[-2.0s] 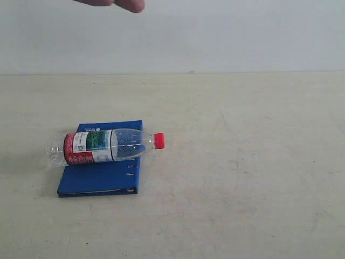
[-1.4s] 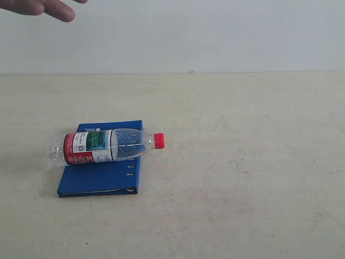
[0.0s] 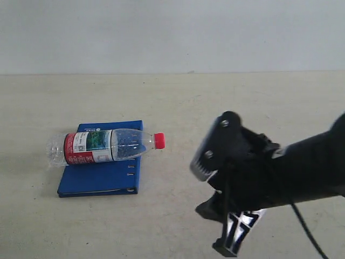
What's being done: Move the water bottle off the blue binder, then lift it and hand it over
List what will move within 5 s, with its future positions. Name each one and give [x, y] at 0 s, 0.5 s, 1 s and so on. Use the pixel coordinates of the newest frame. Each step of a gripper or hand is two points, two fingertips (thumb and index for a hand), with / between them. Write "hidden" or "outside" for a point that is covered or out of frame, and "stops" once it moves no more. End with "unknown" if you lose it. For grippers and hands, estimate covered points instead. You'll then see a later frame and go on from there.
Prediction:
clear water bottle with red cap: [106, 147] [106, 147] [106, 147] [110, 137] hidden [259, 91] [270, 89] [275, 84] [277, 80] [278, 81] [275, 77]
human hand: outside [59, 0]/[89, 0] [62, 0]/[90, 0] [67, 0]/[94, 1] [62, 0]/[91, 0] [68, 0]/[95, 0] [68, 0]/[96, 0] [67, 0]/[93, 4] [69, 0]/[95, 9] [72, 1]/[95, 13] [80, 3]/[95, 17]
robot's right gripper: [201, 212]/[211, 186] [146, 152]/[154, 115] [158, 155]/[158, 122] [155, 146]/[157, 130] [211, 111]/[221, 99] [244, 84]/[259, 74] [264, 77]/[264, 77] [281, 69]/[282, 69] [314, 100]/[333, 120] [296, 104]/[307, 125] [305, 87]/[314, 107]

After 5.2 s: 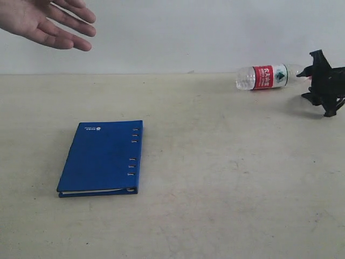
clear water bottle with red cap: [274, 76] [270, 70] [267, 69] [257, 58] [267, 34] [271, 47] stops
human hand: [82, 4]/[94, 19] [85, 11]/[96, 25] [83, 10]/[94, 24] [79, 9]/[91, 22] [75, 6]/[87, 18] [71, 8]/[85, 19] [57, 1]/[74, 9] outside outside outside outside
robot's right gripper: [300, 78]/[305, 98] [292, 53]/[297, 71] [296, 57]/[297, 71] [285, 29]/[288, 37] outside [274, 12]/[287, 5] outside outside outside outside outside

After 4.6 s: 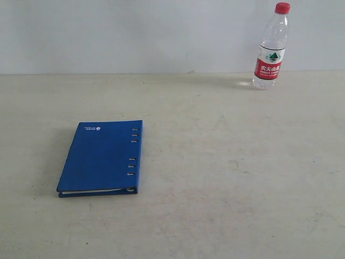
blue binder: [103, 159] [103, 159] [103, 159] [103, 159] [105, 159] [117, 159] [129, 155] [129, 158] [132, 160] [129, 164] [136, 166]
robot's left gripper: outside outside [28, 176]/[59, 160] [54, 159]/[81, 144] [69, 157]/[92, 139] [88, 155]/[106, 135] [97, 142]/[111, 124] [99, 156]/[108, 146] [110, 150]/[119, 130] [93, 164]/[110, 154] [112, 172]/[128, 167]
robot's right gripper: outside [317, 157]/[317, 157] [207, 183]/[237, 188] [160, 148]/[184, 156] [161, 147]/[184, 155] [147, 153]/[168, 164] [144, 155]/[164, 166] [142, 156]/[162, 164] [145, 164]/[164, 171] [137, 164]/[155, 174] [133, 157]/[150, 168]

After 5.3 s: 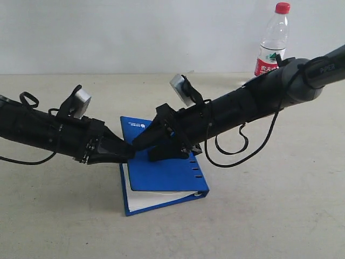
blue binder: [160, 166] [166, 160] [154, 168] [142, 186] [142, 191] [145, 192] [146, 195] [147, 196] [149, 180] [150, 158] [151, 151]
human hand: outside outside outside outside outside outside [124, 0]/[149, 28] [123, 0]/[148, 25] [121, 0]/[146, 13] [119, 0]/[145, 3] [121, 0]/[147, 5]
robot's left gripper: [132, 157]/[137, 153] [141, 143]/[141, 143] [134, 140]/[135, 141] [129, 125]/[129, 125] [98, 171]/[115, 173] [130, 178]/[139, 173] [128, 186]/[134, 180] [136, 191]/[137, 190] [144, 166]/[144, 165] [142, 144]/[143, 143] [142, 143]/[143, 143]
robot's right gripper: [131, 148]/[146, 159] [195, 144]/[207, 141] [200, 149]/[224, 140] [215, 119]/[235, 130] [180, 172]/[206, 186] [176, 193]/[198, 210] [172, 189]/[190, 206] [172, 190]/[190, 205] [175, 194]/[192, 205] [171, 184]/[187, 194] [160, 143]/[171, 151]

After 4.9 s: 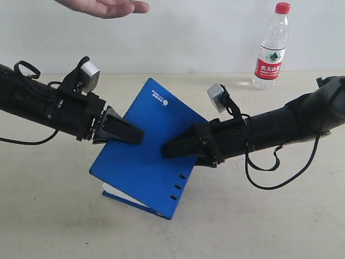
blue binder: [150, 149] [154, 154] [169, 162] [189, 114] [157, 77] [125, 40] [130, 36] [137, 34] [169, 21] [202, 8] [187, 16]
human hand: [121, 0]/[148, 7] [121, 0]/[146, 0] [118, 3]/[137, 2] [119, 3]/[159, 15] outside outside outside [108, 0]/[93, 39] [132, 0]/[118, 23] [157, 0]/[145, 7] [120, 0]/[129, 19]
robot's left gripper: [143, 141]/[144, 141] [126, 146]/[146, 143] [49, 100]/[74, 91] [62, 119]/[64, 119] outside outside outside stops
robot's right gripper: [161, 152]/[173, 161] [163, 145]/[169, 149] [177, 157]/[186, 156] [203, 120]/[213, 112] [143, 61]/[154, 51] [126, 0]/outside outside [323, 104]/[323, 104] outside outside outside

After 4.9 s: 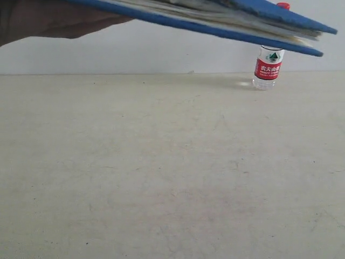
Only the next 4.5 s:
blue binder: [194, 13] [138, 32] [109, 38] [101, 39] [107, 62] [119, 108] [107, 123] [103, 112] [87, 107] [77, 98]
human hand: [127, 0]/[135, 15] [75, 0]/[94, 43] [44, 0]/[67, 51] [33, 0]/[51, 50] [51, 23]/[54, 74] [92, 72]/[73, 119] [83, 85]/[59, 132] [79, 73]/[57, 121] [64, 71]/[44, 117] [51, 59]/[32, 105]

